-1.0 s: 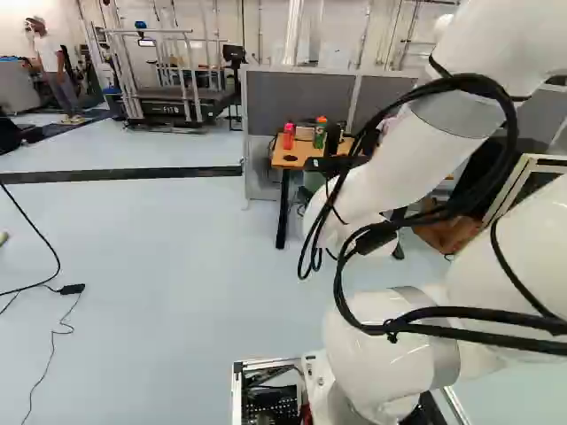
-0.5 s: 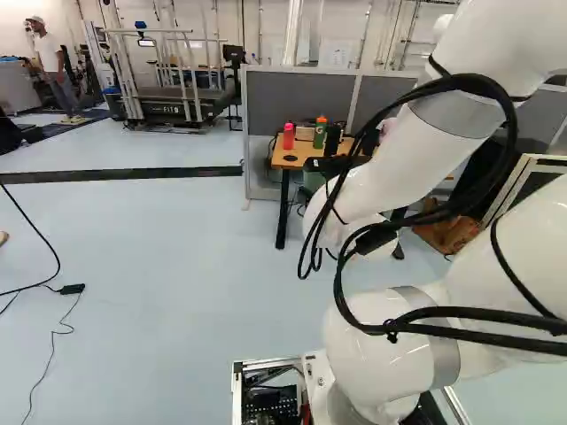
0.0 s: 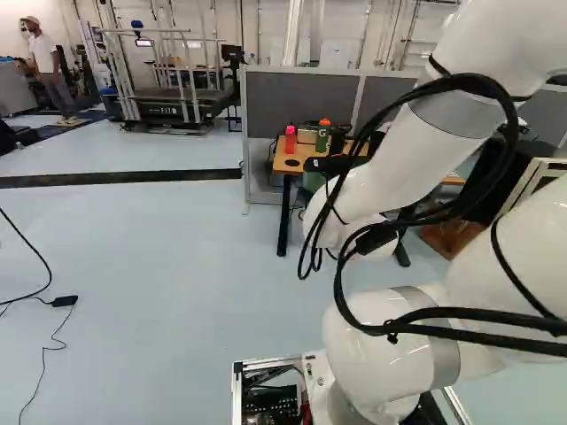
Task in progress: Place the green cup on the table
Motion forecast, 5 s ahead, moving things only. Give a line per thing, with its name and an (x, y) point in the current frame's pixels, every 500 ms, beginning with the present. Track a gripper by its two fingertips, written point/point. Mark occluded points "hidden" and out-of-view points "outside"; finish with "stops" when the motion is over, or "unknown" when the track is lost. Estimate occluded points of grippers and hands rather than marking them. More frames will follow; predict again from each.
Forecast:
black robot gripper: (303, 189)/(334, 189) (303, 189)/(334, 189) (302, 186)/(333, 186) (304, 180)/(333, 180) (306, 174)/(333, 174) (308, 171)/(333, 171) (308, 171)/(332, 171) (308, 172)/(331, 172) (307, 175)/(330, 175) (306, 177)/(330, 177) (299, 176)/(337, 176)

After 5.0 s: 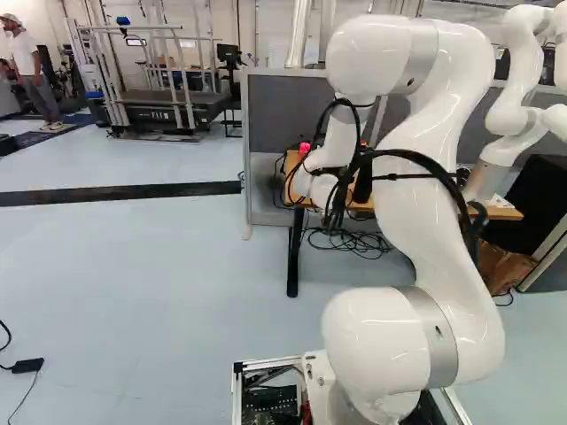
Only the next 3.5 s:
black robot gripper: (299, 176)/(337, 176) (297, 179)/(336, 179) (294, 181)/(335, 181) (292, 182)/(336, 182) (292, 182)/(337, 182) (292, 182)/(339, 182) (293, 184)/(342, 184) (293, 188)/(345, 188)

